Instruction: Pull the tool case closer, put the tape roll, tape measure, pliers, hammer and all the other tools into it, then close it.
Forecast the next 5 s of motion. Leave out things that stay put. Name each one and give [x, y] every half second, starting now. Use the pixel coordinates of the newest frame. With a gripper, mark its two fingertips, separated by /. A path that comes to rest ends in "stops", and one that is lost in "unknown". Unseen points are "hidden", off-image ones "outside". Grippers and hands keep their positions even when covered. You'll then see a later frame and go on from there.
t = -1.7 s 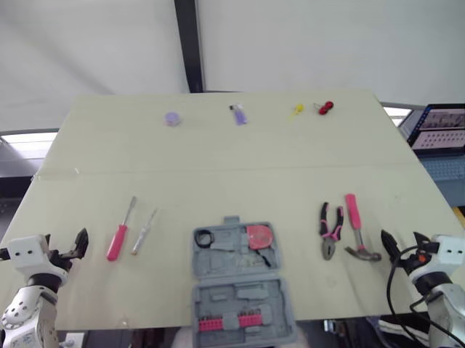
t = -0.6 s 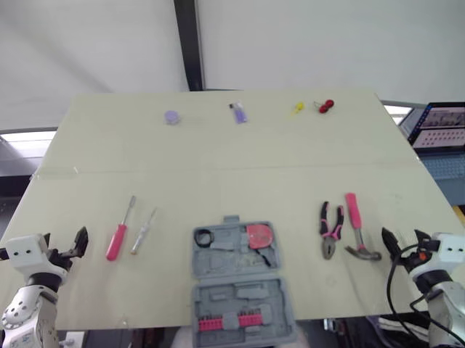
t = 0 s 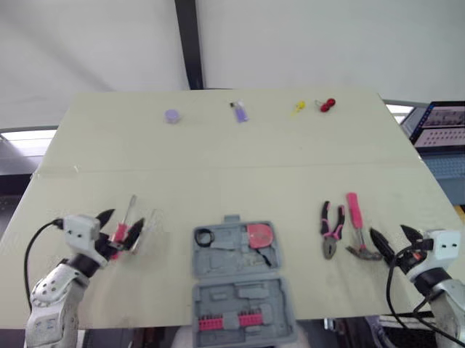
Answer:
pink and black pliers: [331, 231] [334, 231] [336, 231] [336, 231] [336, 231] [335, 231] [334, 231] [325, 209] [263, 224] [227, 249] [224, 255]
left gripper: [115, 209]/[144, 217] [198, 211]/[209, 238] [252, 213]/[251, 251] [258, 214]/[257, 253] [260, 214]/[260, 252] [262, 212]/[262, 252] [265, 211]/[264, 252] [248, 208]/[252, 245] [193, 230]/[206, 267] [166, 253]/[187, 286] [161, 255]/[184, 288]
right gripper: [371, 228]/[400, 225] [335, 229]/[367, 227] [314, 231]/[346, 230] [313, 236]/[344, 235] [313, 241]/[342, 240] [312, 241]/[341, 241] [320, 241]/[337, 241] [323, 224]/[332, 222] [278, 236]/[280, 223] [246, 253]/[246, 242] [242, 257]/[242, 247]

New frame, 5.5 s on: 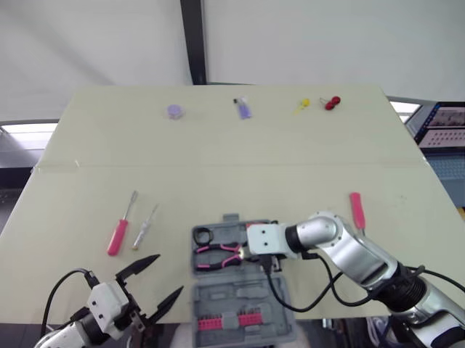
pink and black pliers: [226, 257] [225, 258] [224, 259] [224, 259] stops
left gripper: [161, 254]/[183, 286] [161, 253]/[184, 284] [161, 252]/[185, 283] [161, 252]/[185, 282] [162, 250]/[185, 281] [162, 248]/[186, 278] [164, 245]/[188, 274] [166, 243]/[189, 272] [168, 242]/[190, 271] [174, 242]/[195, 271] [158, 212]/[183, 233]
right gripper: [245, 259]/[245, 249] [244, 260]/[244, 249] [243, 260]/[243, 250] [243, 261]/[243, 250] [242, 263]/[240, 245] [232, 262]/[226, 230] [214, 253]/[213, 249] [213, 254]/[213, 251] [212, 257]/[212, 252] [216, 258]/[216, 253] [252, 236]/[262, 215]

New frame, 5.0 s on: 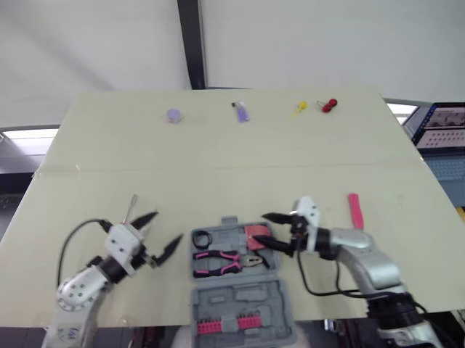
grey tool case: [240, 286] [240, 286] [240, 286] [240, 286] [243, 286] [245, 282] [244, 264] [243, 253] stops
pink and black pliers: [225, 262] [226, 262] [225, 262] [225, 262] [228, 261] [232, 256] [235, 240] [235, 230] stops
left gripper: [158, 212]/[183, 233] [23, 227]/[63, 226] [11, 239]/[54, 234] [142, 220]/[146, 228] [180, 264]/[182, 269] [200, 274]/[202, 277] [205, 253]/[206, 255] [206, 241]/[207, 244] stops
right gripper: [252, 236]/[262, 215] [379, 223]/[408, 219] [418, 241]/[453, 247] [328, 224]/[339, 212] [300, 262]/[304, 256] [285, 273]/[286, 270] [280, 258]/[281, 255] [279, 248]/[279, 245] [278, 245]/[279, 242] stops

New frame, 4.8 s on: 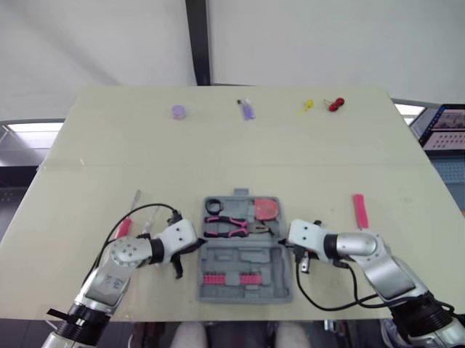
left gripper: [206, 239]/[207, 241] [206, 238]/[207, 240] [205, 238]/[207, 240] [205, 240]/[206, 242] [204, 241]/[206, 243] [205, 240]/[206, 242] [204, 240]/[205, 242] [198, 241]/[199, 243] [185, 227]/[190, 235] [134, 221]/[150, 228] [57, 225]/[90, 226]
right gripper: [278, 244]/[278, 241] [277, 244]/[278, 241] [277, 244]/[278, 241] [277, 244]/[278, 241] [277, 244]/[277, 241] [276, 244]/[277, 241] [276, 244]/[277, 241] [279, 244]/[280, 241] [297, 235]/[300, 230] [337, 225]/[349, 221] [390, 219]/[417, 220]

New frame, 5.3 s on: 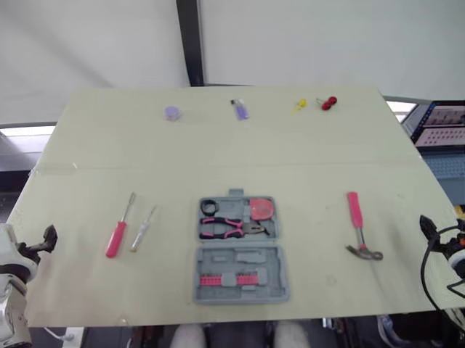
clear tester screwdriver: [143, 229] [145, 228] [145, 228] [145, 228] [145, 228] [146, 227] [168, 217] [195, 204] [217, 215] [237, 242] [241, 249]
left gripper: [12, 228]/[53, 225] [104, 217]/[137, 225] [130, 223]/[151, 229] [137, 224]/[155, 228] [139, 226]/[155, 229] [141, 226]/[153, 228] [164, 214]/[172, 219] [191, 201]/[195, 208] [214, 211]/[216, 219] [233, 238]/[235, 245] [237, 246]/[239, 251]
right gripper: [421, 215]/[458, 219] [292, 200]/[310, 174] [250, 209]/[260, 175] [241, 226]/[246, 186] [242, 228]/[246, 188] [244, 229]/[247, 189] [258, 229]/[261, 189] [275, 229]/[277, 190] [284, 237]/[286, 199] [288, 250]/[290, 213] [289, 253]/[291, 216]

